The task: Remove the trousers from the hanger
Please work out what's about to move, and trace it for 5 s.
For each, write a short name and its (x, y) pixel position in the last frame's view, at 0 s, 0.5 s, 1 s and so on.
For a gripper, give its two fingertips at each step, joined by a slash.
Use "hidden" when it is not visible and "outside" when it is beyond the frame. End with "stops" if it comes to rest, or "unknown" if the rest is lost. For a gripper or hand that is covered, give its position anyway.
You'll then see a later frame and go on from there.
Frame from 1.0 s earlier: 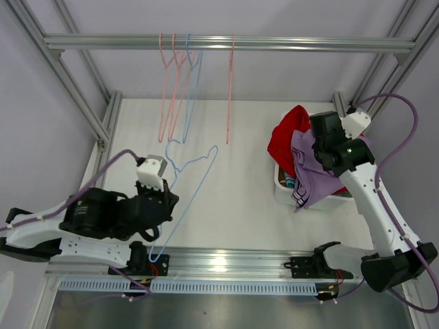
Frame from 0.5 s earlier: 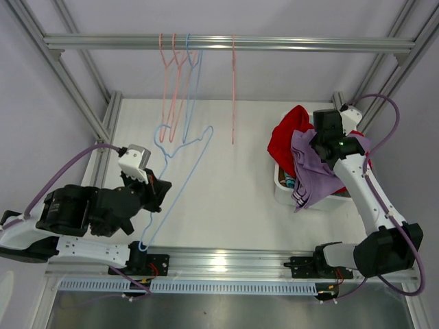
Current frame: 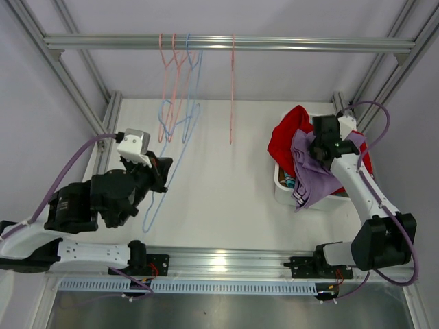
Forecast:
blue wire hanger: (171, 154) (185, 120) (192, 92) (204, 80) (201, 80) (204, 88) stops
pink wire hanger: (232, 89) (230, 89) (233, 89) (230, 89) (234, 89) (231, 89) (233, 89) (234, 89) (230, 89) (232, 89) (217, 87)
robot's left gripper: (172, 158)/(172, 158) (189, 121)/(189, 121) (190, 89)/(190, 89) (206, 80)/(206, 80) (204, 82)/(204, 82) (204, 93)/(205, 93) (188, 107)/(205, 108) (147, 105)/(173, 107) (136, 151)/(160, 152) (136, 157)/(160, 157) (136, 157)/(159, 157)
robot's right gripper: (319, 151)/(319, 151) (321, 152)/(321, 152) (315, 157)/(315, 157) (311, 156)/(311, 156) (309, 155)/(309, 155) (309, 156)/(310, 157) (300, 155)/(311, 160) (294, 129)/(309, 134) (242, 114)/(260, 113) (220, 114)/(234, 112) (220, 108)/(220, 108)

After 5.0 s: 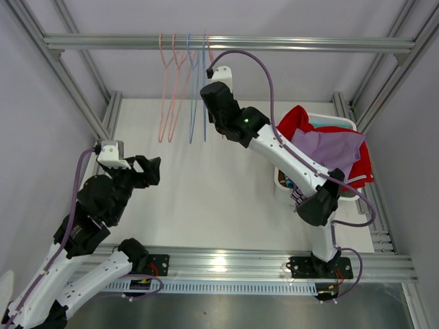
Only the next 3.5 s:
blue wire hanger: (204, 88) (192, 88) (183, 88) (180, 87) (177, 87) (178, 88) (181, 88) (181, 88)
blue wire hanger: (193, 89) (188, 89) (180, 89) stops
pink wire hanger: (216, 86) (196, 88) (185, 88) stops
robot's right gripper: (218, 107)/(218, 107) (203, 111)/(203, 111) (193, 111)/(193, 111) (183, 114)/(188, 112) (182, 127)/(198, 122) (187, 139)/(204, 133) (194, 153)/(214, 146) (246, 160)/(275, 153)

